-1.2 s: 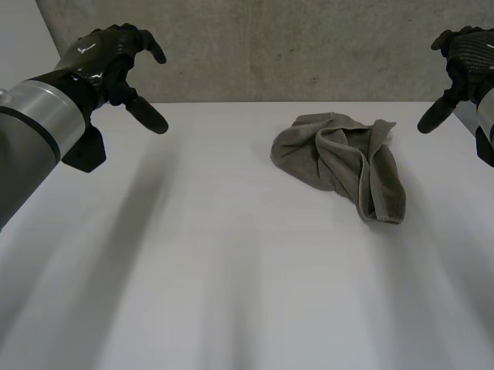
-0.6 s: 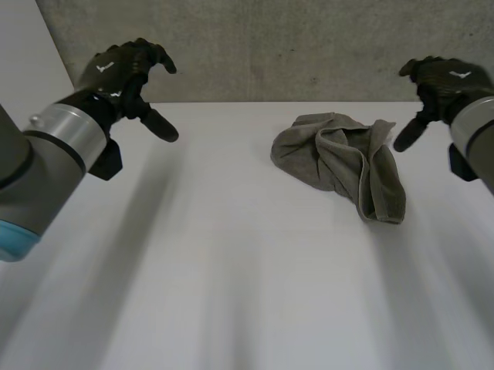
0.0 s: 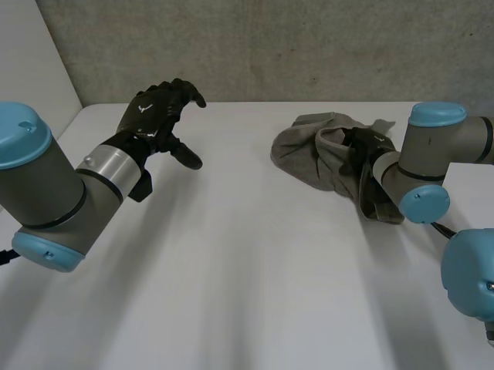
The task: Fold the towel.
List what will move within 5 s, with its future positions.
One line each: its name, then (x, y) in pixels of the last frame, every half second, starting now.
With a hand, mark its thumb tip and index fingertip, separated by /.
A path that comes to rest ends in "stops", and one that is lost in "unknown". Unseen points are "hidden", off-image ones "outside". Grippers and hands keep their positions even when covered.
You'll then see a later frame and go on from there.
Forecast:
gray towel: (344, 160) (286, 216) (265, 240) (267, 243) (270, 245) (271, 247) (256, 225) (232, 185) (235, 121) (227, 100) (226, 211)
left robot hand: (198, 165)/(203, 106) (192, 147)/(196, 83) (196, 157)/(206, 95) (207, 186)/(227, 130) (218, 214)/(248, 165) (223, 219)/(254, 184) (190, 182)/(216, 159) (136, 123)/(154, 103) (151, 123)/(164, 101) outside (125, 164)/(145, 131)
right robot hand: (353, 166)/(344, 142) (269, 281)/(269, 255) (263, 321)/(257, 286) (308, 311)/(287, 262) (353, 301)/(317, 237) (355, 295)/(323, 247) (355, 247)/(334, 226) (373, 155)/(356, 142) (346, 93)/(331, 72) (345, 112)/(328, 90) (328, 226)/(310, 202)

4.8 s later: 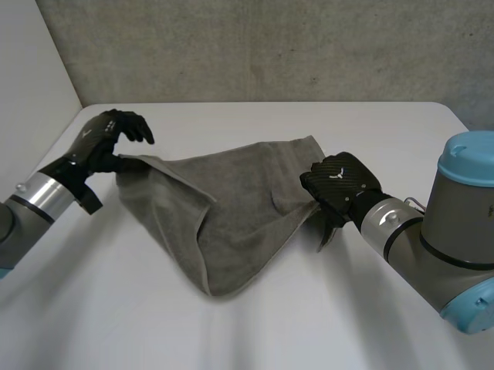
gray towel: (225, 209) (228, 215) (225, 219) (223, 224) (223, 224) (228, 211) (242, 151) (257, 90) (259, 102) (253, 164) (251, 177)
left robot hand: (127, 163)/(151, 142) (120, 166)/(137, 115) (151, 224)/(168, 179) (181, 282)/(198, 243) (185, 291)/(202, 257) (148, 234)/(158, 212) outside outside outside (144, 190)/(153, 171) (149, 198)/(157, 178)
right robot hand: (328, 220)/(311, 196) (328, 235)/(310, 211) (328, 246)/(310, 223) (328, 257)/(310, 234) (328, 258)/(310, 236) (330, 250)/(312, 225) outside outside outside (343, 224)/(326, 201) (343, 227)/(326, 204)

